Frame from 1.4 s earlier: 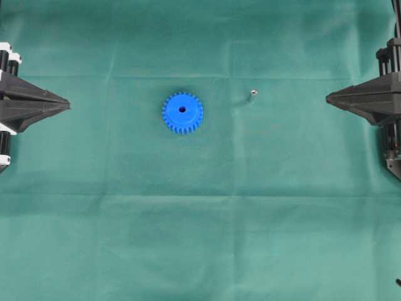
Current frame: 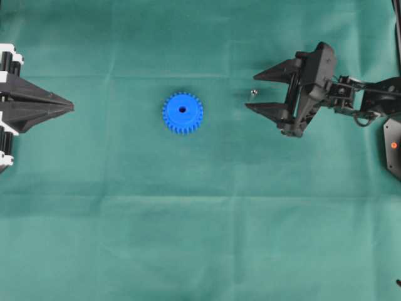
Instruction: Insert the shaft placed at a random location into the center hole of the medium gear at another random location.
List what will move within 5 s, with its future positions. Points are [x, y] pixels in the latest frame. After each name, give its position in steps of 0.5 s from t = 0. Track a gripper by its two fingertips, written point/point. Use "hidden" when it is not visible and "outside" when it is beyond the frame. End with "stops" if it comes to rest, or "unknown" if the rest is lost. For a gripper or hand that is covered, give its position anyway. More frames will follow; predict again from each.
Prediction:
small metal shaft: [253, 95] [254, 90] [255, 86] [255, 81] [235, 86] [215, 92] [194, 95] [179, 98] [179, 99] [181, 102] [182, 105]
right gripper: [253, 78]/[245, 105] [253, 76]/[247, 97] [254, 75]/[249, 89] [253, 73]/[251, 81] [232, 79]/[230, 86] [211, 84]/[208, 92] [190, 88]/[188, 96] [174, 91]/[172, 99] [175, 92]/[173, 100] [176, 96]/[174, 104] [178, 99]/[176, 107]

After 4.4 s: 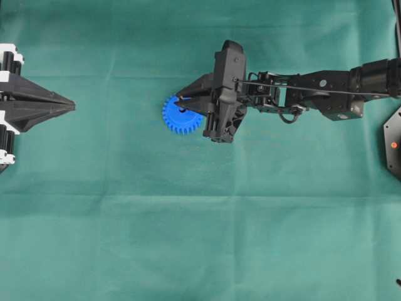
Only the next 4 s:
right gripper: [176, 95]/[174, 103] [177, 98]/[175, 106] [179, 102]/[177, 110] [179, 103]/[177, 110] [179, 103]/[177, 110] [178, 90]/[173, 111] [180, 81]/[174, 111] [202, 80]/[196, 111] [227, 82]/[222, 113]

